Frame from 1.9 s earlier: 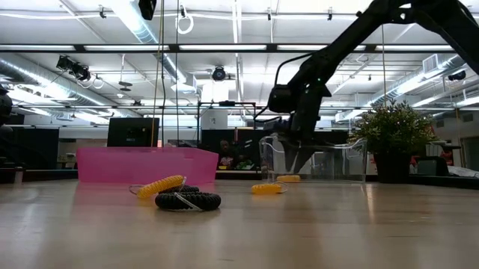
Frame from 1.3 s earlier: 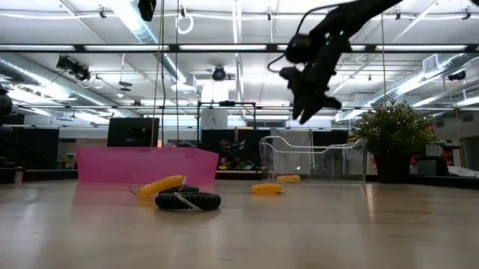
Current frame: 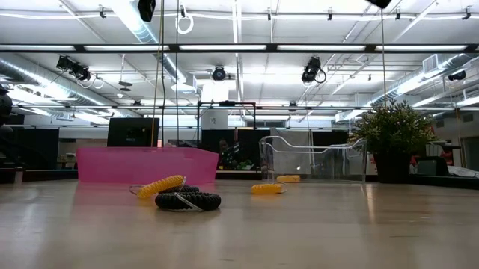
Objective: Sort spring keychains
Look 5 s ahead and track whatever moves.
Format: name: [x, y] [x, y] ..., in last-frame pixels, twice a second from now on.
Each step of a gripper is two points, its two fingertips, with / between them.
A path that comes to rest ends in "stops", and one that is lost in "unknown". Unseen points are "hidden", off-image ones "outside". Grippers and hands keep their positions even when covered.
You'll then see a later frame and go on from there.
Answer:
robot's left gripper: outside outside outside outside outside [180, 23]/[180, 22] [159, 47]/[159, 47] [157, 89]/[152, 86] [162, 127]/[129, 113] [160, 179]/[125, 175] [161, 199]/[139, 200]

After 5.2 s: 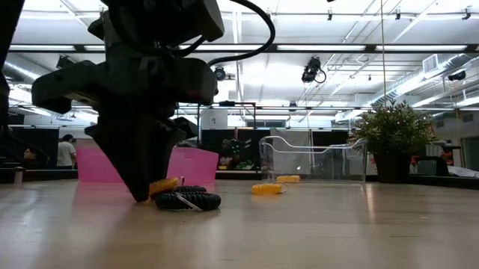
yellow spring keychain: [157, 188] [156, 178] [166, 141] [174, 98] hidden hidden hidden hidden hidden hidden hidden
robot's left gripper: [159, 199]/[146, 200] [154, 184]/[152, 184] [164, 142]/[163, 142] [177, 63]/[177, 63] outside outside outside outside outside outside outside

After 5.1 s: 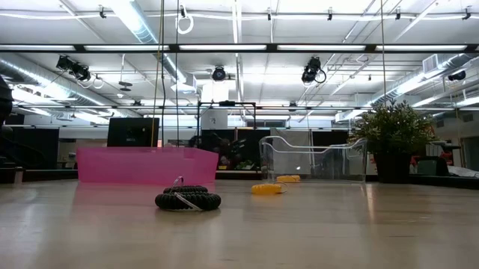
yellow spring keychain: hidden hidden hidden hidden [302, 7] [308, 12] [307, 42] [306, 71] [308, 109] [310, 140] [313, 162]
robot's right gripper: outside outside outside outside [304, 15]/[304, 16] outside [308, 33]/[308, 33] [308, 76]/[309, 76] [311, 110]/[312, 110] [314, 144]/[315, 144] [315, 165]/[316, 165]

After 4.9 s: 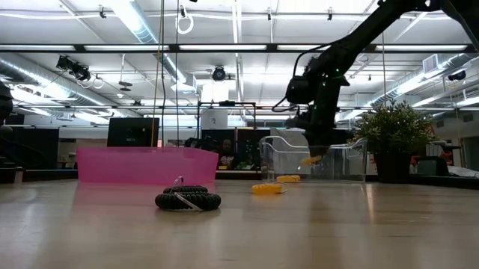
yellow spring keychain: [311, 160] [317, 170] [318, 177] [321, 178] stops
robot's right gripper: [313, 162]/[314, 162] [320, 170]/[320, 170] [322, 180]/[322, 180] [317, 177]/[326, 178] [314, 158]/[325, 160] [307, 87]/[315, 90] [319, 51]/[319, 51] outside outside outside outside

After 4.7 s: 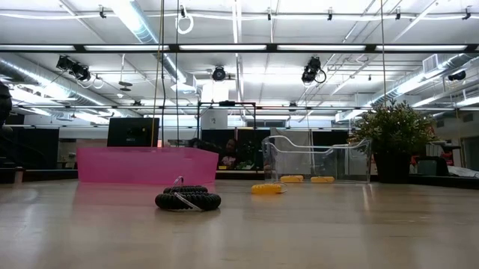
yellow spring keychain: [267, 189] [267, 189] [267, 189] [267, 189] [267, 189] [267, 189] [268, 189] [274, 188] [286, 187] stops
robot's left gripper: outside outside outside outside outside [173, 16]/[173, 16] [171, 27]/[171, 27] [172, 28]/[172, 27] stops
robot's right gripper: outside outside outside [261, 29]/[262, 45] [271, 95]/[270, 107] [272, 131]/[271, 140] [278, 175]/[277, 177] [289, 189]/[288, 190] [283, 190]/[283, 190] [283, 167]/[283, 167] [282, 143]/[282, 146]

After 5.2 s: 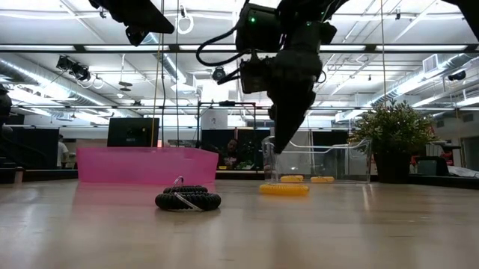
yellow spring keychain: [284, 190] [284, 190] [281, 189] [285, 185] [283, 114] [280, 27] hidden hidden hidden hidden hidden
robot's left gripper: [173, 31]/[173, 30] [173, 31]/[173, 31] [173, 31]/[173, 31] [173, 31]/[173, 31] [173, 32]/[173, 31] [175, 29]/[175, 28] outside outside outside outside outside
robot's right gripper: [279, 146]/[278, 152] [281, 179]/[281, 180] [284, 192]/[284, 190] [286, 188]/[286, 188] [289, 140]/[289, 140] [280, 36]/[280, 36] outside outside outside outside outside

